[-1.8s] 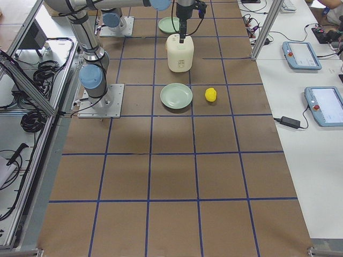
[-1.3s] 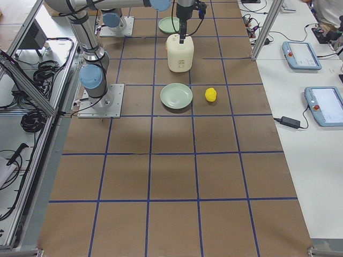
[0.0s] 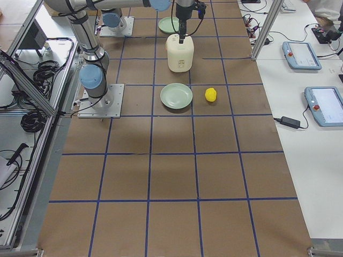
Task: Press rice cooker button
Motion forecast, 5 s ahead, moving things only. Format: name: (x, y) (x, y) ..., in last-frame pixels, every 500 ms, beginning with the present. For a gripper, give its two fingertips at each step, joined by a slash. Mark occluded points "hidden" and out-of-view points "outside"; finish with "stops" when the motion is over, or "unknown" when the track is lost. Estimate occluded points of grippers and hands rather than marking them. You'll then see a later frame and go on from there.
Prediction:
robot's right gripper: (181, 32)/(181, 43) (181, 33)/(181, 43) (181, 32)/(181, 42) (179, 37)/(179, 38) (183, 35)/(183, 35) (179, 39)/(179, 39) (180, 45)/(180, 45) (182, 45)/(182, 45) stops

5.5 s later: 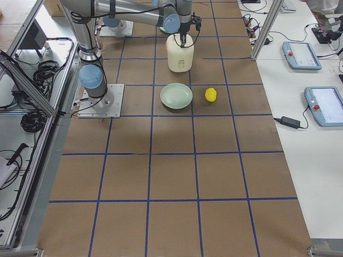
cream rice cooker with hinged lid: (180, 53) (180, 53) (180, 53) (180, 53) (180, 53) (180, 53) (180, 52) (180, 52) (180, 49) (180, 46) (180, 43)
robot's right gripper: (182, 47)/(182, 47) (182, 47)/(182, 47) (182, 47)/(182, 47) (182, 48)/(182, 48) (182, 48)/(182, 48) (183, 47)/(183, 47) (184, 44)/(184, 44) (187, 39)/(188, 42) (190, 37)/(191, 45) (191, 31)/(192, 43) (188, 30)/(189, 41)

